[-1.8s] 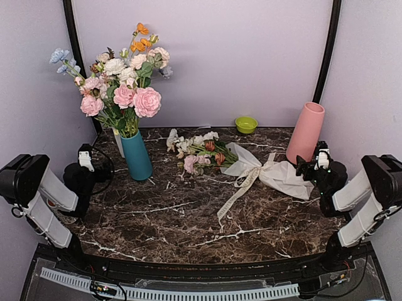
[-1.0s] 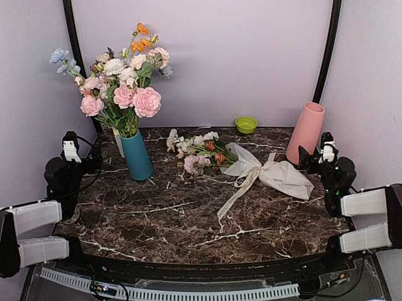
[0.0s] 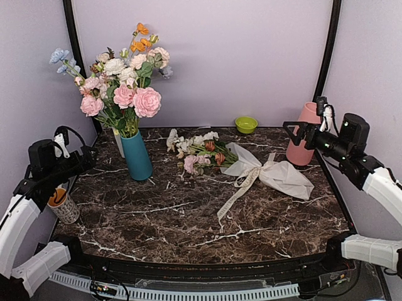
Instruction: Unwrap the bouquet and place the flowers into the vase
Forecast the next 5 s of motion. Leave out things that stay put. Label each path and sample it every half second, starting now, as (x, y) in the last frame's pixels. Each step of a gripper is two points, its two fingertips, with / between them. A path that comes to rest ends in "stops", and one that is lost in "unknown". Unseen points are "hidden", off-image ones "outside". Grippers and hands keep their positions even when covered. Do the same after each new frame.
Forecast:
bouquet in white paper: (240, 164) (240, 164) (240, 165) (240, 167) (229, 182) (226, 186) stops
cream printed ribbon: (247, 182) (247, 182) (246, 182) (244, 185) (222, 197) (217, 200) stops
robot's left gripper: (79, 159)/(97, 150) (85, 165)/(100, 156) (81, 172)/(98, 160) (83, 179)/(100, 166) (83, 180)/(100, 167) (84, 178)/(102, 166) (104, 172)/(120, 166) (162, 190)/(180, 199) (191, 202)/(206, 215) (197, 212)/(207, 222) (202, 218)/(202, 218)
robot's right gripper: (284, 124)/(300, 126) (248, 141)/(266, 136) (244, 159)/(263, 154) (244, 173)/(262, 170) (224, 182)/(242, 184) (237, 178)/(256, 176) (241, 180)/(260, 178) (249, 178)/(272, 179) (257, 183)/(280, 188) (258, 187)/(280, 192) (256, 187)/(279, 192)

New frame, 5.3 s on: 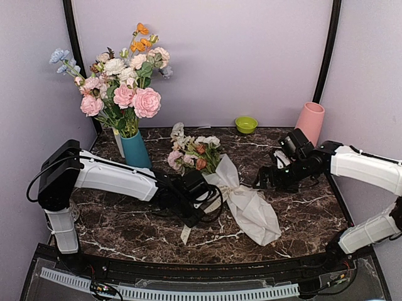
bouquet in white paper: (226, 186) (224, 187) (222, 188) (220, 187) (219, 186) (218, 186) (217, 186) (217, 186) (216, 186) (215, 187) (213, 187)
cream printed ribbon: (217, 201) (209, 200) (204, 199) (194, 196) (191, 196) (187, 196) (184, 196) (183, 196) (182, 199) (179, 202) (171, 199)
robot's left gripper: (196, 217)/(196, 218) (189, 212)/(190, 212) (183, 206)/(183, 207) (163, 200)/(164, 200) (124, 184)/(125, 184) (135, 189)/(150, 193) (178, 194)/(188, 203) (190, 193)/(197, 201) (192, 196)/(192, 196) (189, 191)/(190, 191) (173, 191)/(174, 191)
robot's right gripper: (253, 186)/(276, 190) (235, 201)/(257, 197) (237, 212)/(252, 209) (234, 215)/(248, 213) (227, 213)/(246, 210) (222, 200)/(245, 194) (239, 174)/(263, 176) (238, 179)/(262, 181) (230, 194)/(253, 194) (227, 208)/(244, 207) (230, 209)/(243, 210)

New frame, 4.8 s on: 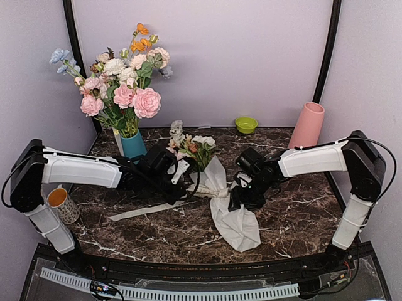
bouquet in white paper: (213, 187) (212, 187) (210, 186) (196, 188) (183, 189) (181, 190) stops
cream printed ribbon: (177, 202) (165, 197) (163, 196) (159, 201) (153, 205) (151, 205) (150, 205) (150, 205) (150, 205) (150, 205) (155, 200)
robot's left gripper: (184, 192)/(184, 193) (158, 190)/(158, 191) (140, 185)/(143, 187) (139, 178)/(154, 185) (137, 180)/(152, 187) (137, 188)/(157, 193) (166, 195)/(179, 202) (171, 207)/(179, 213) (168, 209)/(174, 213) (166, 208)/(171, 212) (163, 210)/(168, 214)
robot's right gripper: (230, 210)/(244, 210) (230, 209)/(243, 210) (226, 208)/(242, 209) (210, 210)/(228, 211) (180, 211)/(196, 211) (188, 211)/(200, 202) (207, 201)/(213, 179) (202, 213)/(205, 193) (197, 209)/(200, 196) (196, 206)/(198, 201) (201, 207)/(201, 207)

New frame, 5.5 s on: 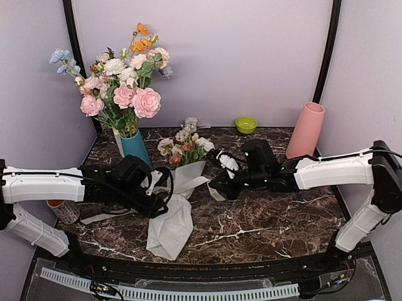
cream printed ribbon: (161, 196) (175, 185) (189, 176) (170, 184) (149, 203) (138, 217) (138, 217) (138, 217) (138, 217) (138, 217) (135, 220)
pink peony stem: (138, 105) (138, 105) (138, 105) (121, 103) (111, 107) (117, 111) (125, 109) (128, 104) (124, 108) stops
robot's left gripper: (161, 207)/(167, 210) (151, 168)/(166, 173) (151, 164)/(166, 169) (128, 150)/(147, 151) (87, 163)/(106, 158) (80, 152)/(99, 146) (99, 133)/(118, 130) (144, 158)/(158, 160) (174, 183)/(194, 190) (171, 203)/(188, 208) (165, 218)/(173, 221)
robot's right gripper: (210, 185)/(210, 185) (225, 149)/(225, 149) (259, 109)/(259, 109) (177, 95)/(177, 95) (103, 175)/(105, 172) (105, 179)/(117, 154) (148, 215)/(156, 185) (197, 198)/(206, 173) (212, 179)/(221, 167) (203, 179)/(210, 173) (192, 205)/(196, 201)

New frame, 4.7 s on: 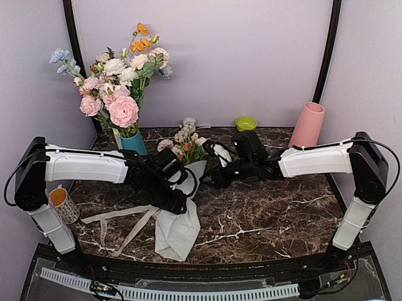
bouquet in white paper: (182, 191) (177, 195) (173, 198) (170, 197) (170, 195) (170, 196) (171, 198) stops
cream printed ribbon: (138, 217) (133, 221) (129, 223) stops
robot's left gripper: (171, 207)/(185, 212) (165, 220)/(171, 223) (162, 214)/(177, 220) (156, 215)/(172, 220) (158, 217)/(168, 221) (161, 220)/(163, 221) (165, 224)/(165, 225) (166, 225)/(166, 226) (165, 226)/(165, 226) (165, 223)/(165, 223) (168, 220)/(168, 220)
robot's right gripper: (200, 181)/(207, 175) (185, 211)/(188, 207) (177, 218)/(178, 217) (188, 223)/(191, 220) (192, 205)/(195, 202) (189, 205)/(193, 199) (174, 209)/(176, 202) (172, 212)/(174, 206) (173, 210)/(173, 210) (189, 213)/(191, 210) (173, 209)/(177, 198)

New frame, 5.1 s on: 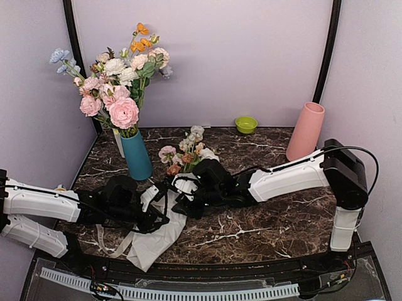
bouquet in white paper: (173, 199) (173, 199) (174, 194) (176, 193) (177, 193) stops
cream printed ribbon: (129, 223) (130, 223) (155, 216) (164, 215) (164, 215) (163, 215) (165, 213) (175, 203) (195, 185) (193, 198) (190, 208)
robot's left gripper: (168, 220)/(168, 220) (167, 221)/(167, 221) (167, 211)/(167, 211) (171, 213)/(171, 214) (175, 213)/(176, 213) (176, 213)/(176, 213) (176, 213)/(176, 213) (175, 212)/(175, 213) (177, 210)/(177, 210) stops
robot's right gripper: (173, 211)/(177, 202) (182, 210)/(182, 210) (212, 217)/(212, 217) (223, 216)/(227, 211) (203, 211)/(217, 193) (187, 209)/(195, 193) (190, 201)/(190, 201) (218, 173)/(218, 173) (259, 151)/(259, 151) (272, 166)/(296, 170) (249, 207)/(272, 204)

